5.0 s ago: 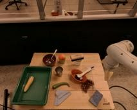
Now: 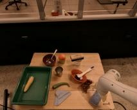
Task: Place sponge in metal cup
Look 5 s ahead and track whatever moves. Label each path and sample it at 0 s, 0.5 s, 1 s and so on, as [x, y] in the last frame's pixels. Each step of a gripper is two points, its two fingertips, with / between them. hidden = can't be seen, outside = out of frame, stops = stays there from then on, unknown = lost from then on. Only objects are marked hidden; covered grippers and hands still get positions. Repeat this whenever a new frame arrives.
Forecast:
blue sponge: [96, 98] [96, 97] [95, 97] [95, 96] [94, 95] [93, 94] [93, 93] [92, 93] [92, 92] [91, 91] [91, 90]
robot's right gripper: [104, 101]/[92, 87] [104, 101]/[92, 88] [104, 102]/[92, 89] [105, 102]/[92, 89] [104, 102]/[93, 90] [102, 100]/[95, 93] [101, 96]/[100, 95] [101, 93]/[100, 92] [98, 90]/[97, 89] [96, 88]/[95, 87] [93, 86]/[92, 85]

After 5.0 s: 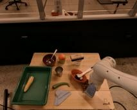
blue sponge: [91, 90] [88, 88] [85, 86] [82, 84] [79, 83] [77, 81] [74, 79] [71, 77] [68, 75] [65, 73] [62, 71]
robot's right gripper: [93, 86]/[92, 85] [89, 83]/[88, 83] [85, 81]/[84, 80] [80, 77]/[79, 77] [76, 75]/[75, 74] [71, 71]/[70, 71] [68, 69]/[67, 69] [65, 68]/[64, 68] [63, 68]/[63, 68] stops

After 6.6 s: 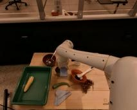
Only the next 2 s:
blue sponge: [64, 72] [63, 71] [62, 71] [61, 70] [60, 69]
robot's right gripper: [63, 69]/[62, 69] [62, 69]/[61, 69] [61, 68]/[60, 68] [59, 67]/[58, 67] [61, 67]/[54, 67]

